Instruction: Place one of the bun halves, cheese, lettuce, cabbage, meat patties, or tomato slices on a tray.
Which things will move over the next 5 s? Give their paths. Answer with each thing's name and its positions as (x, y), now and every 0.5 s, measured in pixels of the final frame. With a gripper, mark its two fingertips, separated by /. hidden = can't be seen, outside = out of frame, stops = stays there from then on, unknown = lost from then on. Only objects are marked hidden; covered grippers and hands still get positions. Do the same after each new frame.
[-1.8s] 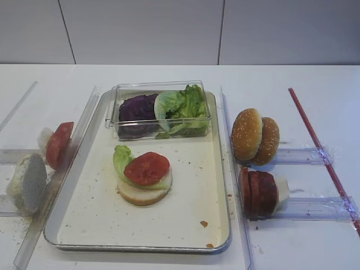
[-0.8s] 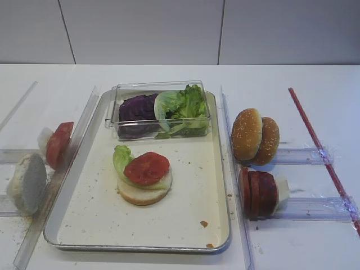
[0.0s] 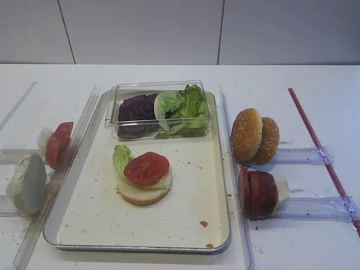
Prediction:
robot's right gripper: outside outside (318, 160)/outside (252, 169)/(294, 172) (218, 175)/(256, 177) (212, 178)/(248, 179) (210, 182)/(246, 183) (209, 188)/(244, 189) (221, 186)/(246, 186) (235, 184)/(248, 184) (238, 187)/(246, 187)

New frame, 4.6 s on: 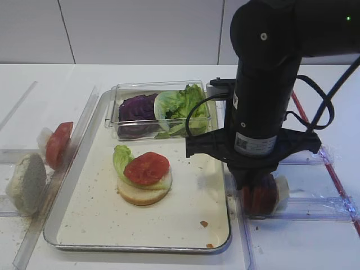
round pink meat slice: (247, 191) (247, 189) (232, 182) (194, 168) (156, 154) (139, 155) (130, 161) (128, 161) (131, 159) (126, 158) (133, 163)
robot's right gripper: (238, 184)/(247, 184) (238, 187)/(246, 186) (248, 183)/(256, 183) (236, 160)/(245, 160) (165, 143)/(172, 144) (139, 144)/(146, 146) (130, 153)/(137, 155) (126, 154)/(132, 157) (135, 151)/(142, 154) (126, 146)/(132, 148) (136, 156)/(142, 158)

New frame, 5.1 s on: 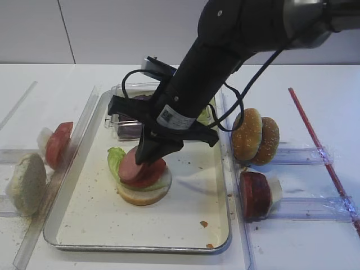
round pink meat slice: (134, 164) (140, 168) (144, 169) stops
robot's right gripper: (138, 158)/(144, 160) (143, 164)/(158, 167) (147, 164)/(177, 167) (160, 135)/(190, 136) (187, 100)/(216, 104) (245, 50)/(275, 55) (318, 70)/(351, 73) outside outside outside outside

